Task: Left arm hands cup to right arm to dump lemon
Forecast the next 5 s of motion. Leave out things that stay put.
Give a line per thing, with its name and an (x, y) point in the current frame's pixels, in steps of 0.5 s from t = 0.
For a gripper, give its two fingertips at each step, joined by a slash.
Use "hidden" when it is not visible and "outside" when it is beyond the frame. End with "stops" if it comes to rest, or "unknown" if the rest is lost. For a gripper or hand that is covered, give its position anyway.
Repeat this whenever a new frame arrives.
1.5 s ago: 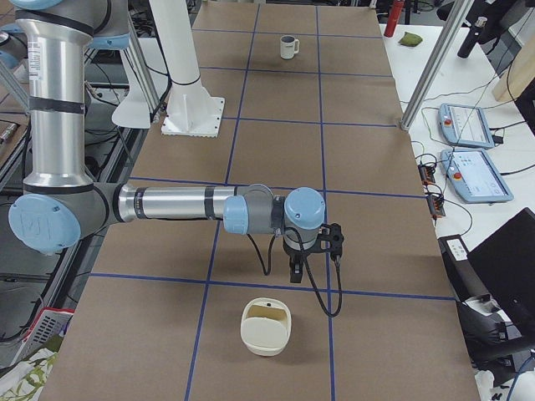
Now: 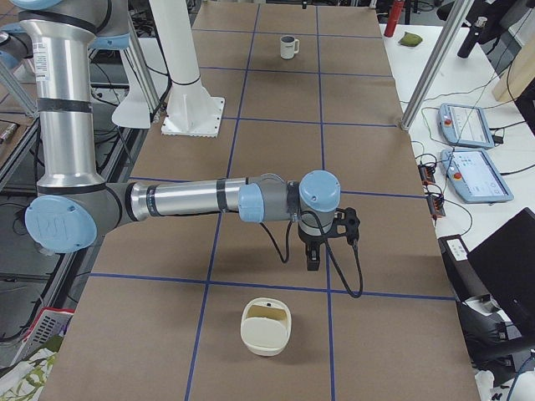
white mug: (288, 48) (288, 48) (288, 48) (288, 48) (288, 48) (294, 47) (304, 46) (313, 45) (325, 47) (338, 52) (338, 62)
robot's left gripper: (303, 6)/(304, 11) (297, 21)/(299, 27) (290, 28)/(293, 35) (286, 34)/(287, 41) (284, 37)/(286, 45) (284, 43)/(285, 45) (288, 41)/(288, 41) (304, 38)/(304, 38) (320, 43)/(321, 43) (333, 49)/(333, 49) (333, 61)/(334, 61)
robot's right gripper: (310, 235)/(311, 264) (311, 236)/(312, 266) (311, 235)/(313, 264) (311, 235)/(313, 264) (311, 235)/(313, 264) (312, 233)/(314, 262) (324, 216)/(330, 244) (333, 182)/(340, 208) (346, 141)/(357, 160) (330, 109)/(344, 122) (305, 93)/(319, 103)

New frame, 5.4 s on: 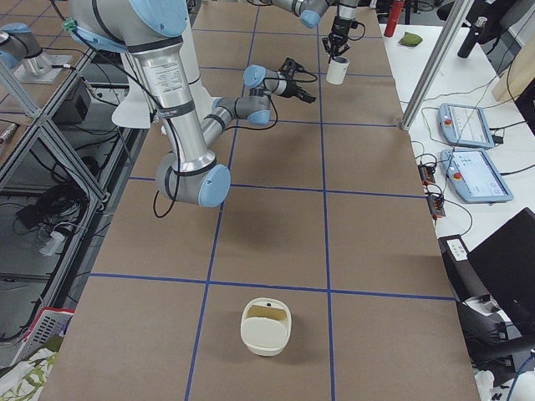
white mug: (337, 71) (327, 82) (317, 92) (312, 94) (308, 96) (305, 96) (303, 97) (304, 96) (307, 97) (316, 103) (325, 110)
robot's left gripper: (327, 71)/(328, 71) (317, 80)/(318, 81) (309, 87)/(309, 87) (304, 88)/(305, 89) (300, 90)/(301, 91) (297, 90)/(298, 90) (296, 90)/(297, 90) (298, 89)/(299, 89) (300, 83)/(309, 87) (312, 69)/(329, 74) (329, 59)/(346, 62)
robot's right gripper: (301, 91)/(314, 100) (301, 92)/(314, 101) (299, 94)/(312, 102) (299, 95)/(312, 104) (300, 95)/(312, 104) (300, 95)/(312, 104) (299, 95)/(312, 104) (299, 95)/(311, 104) (300, 95)/(310, 104) (304, 96)/(314, 106) (327, 118)/(334, 131)

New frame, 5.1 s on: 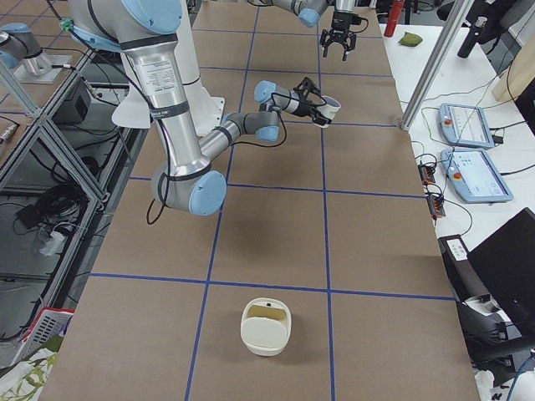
white mug: (327, 111) (319, 161) (311, 211) (303, 261) (280, 267) (273, 274) (268, 280) (272, 275) (273, 270) stops
robot's right gripper: (331, 125)/(338, 139) (340, 164)/(345, 184) (322, 210)/(324, 234) (302, 245)/(300, 273) (277, 251)/(275, 279) (268, 255)/(263, 282) (270, 261)/(263, 285) (278, 258)/(268, 278) (282, 255)/(270, 270) (285, 256)/(273, 264) (287, 262)/(275, 263)

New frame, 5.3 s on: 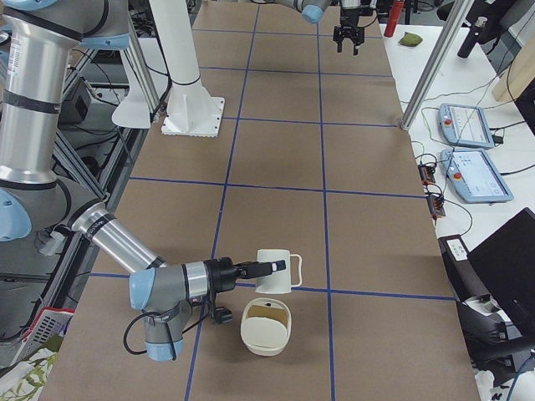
white mug: (274, 272) (275, 271) (276, 269) (275, 269) (273, 267) (270, 266) (266, 269) (262, 272) (268, 271) (277, 269) (314, 248)
robot's right gripper: (286, 266)/(274, 264) (289, 266)/(276, 262) (289, 265)/(277, 258) (287, 265)/(275, 256) (286, 264)/(274, 255) (281, 258)/(271, 258) (275, 254)/(268, 264) (267, 252)/(263, 273) (259, 259)/(259, 285) (271, 255)/(271, 284) (303, 231)/(304, 262)

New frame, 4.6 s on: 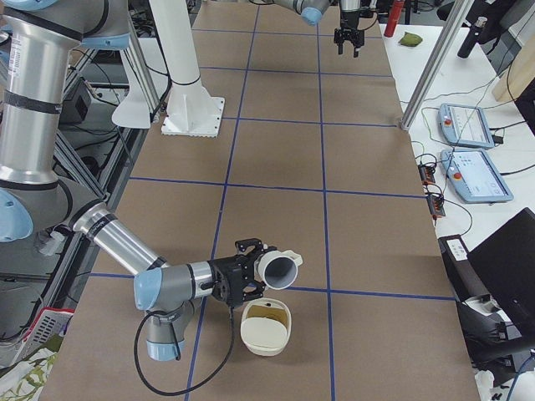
white mug: (278, 269) (319, 245) (361, 221) (397, 192) (389, 165) (362, 141) (336, 116) (329, 111) (324, 106) (320, 105) (317, 104)
robot's left gripper: (341, 57)/(355, 60) (341, 57)/(355, 60) (340, 58)/(354, 61) (339, 59)/(353, 62) (339, 60)/(352, 63) (334, 64)/(347, 68) (327, 67)/(339, 71) (318, 72)/(329, 75) (313, 77)/(322, 80) (313, 82)/(321, 85) (314, 86)/(322, 89)
robot's right gripper: (274, 252)/(275, 281) (308, 228)/(310, 259) (359, 207)/(365, 237) (395, 190)/(406, 213) (385, 165)/(397, 179) (353, 143)/(364, 152) (331, 119)/(340, 124) (326, 112)/(334, 116) (321, 109)/(329, 113) (316, 107)/(323, 111) (314, 107)/(322, 111)

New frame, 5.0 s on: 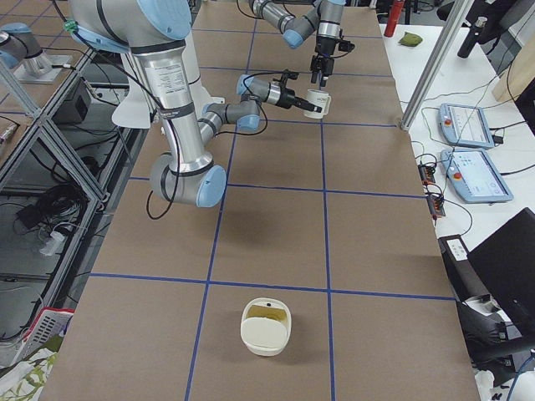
white mug: (317, 104) (317, 104) (317, 104) (317, 104) (317, 104) (321, 100) (329, 94) (345, 78) (365, 53) (361, 42) (347, 37)
robot's left gripper: (314, 85)/(322, 88) (311, 91)/(318, 94) (310, 96)/(315, 98) (310, 98)/(314, 99) (311, 98)/(313, 99) (312, 98)/(313, 98) (319, 93)/(320, 93) (340, 74)/(340, 75) (358, 53)/(358, 53) (376, 27)/(376, 27) (363, 23)/(363, 24)
robot's right gripper: (314, 107)/(322, 111) (315, 107)/(322, 111) (315, 107)/(322, 111) (315, 107)/(322, 111) (315, 107)/(322, 111) (314, 107)/(322, 111) (313, 108)/(321, 112) (313, 109)/(321, 113) (325, 116)/(334, 120) (350, 143)/(363, 150) (364, 184)/(382, 197)

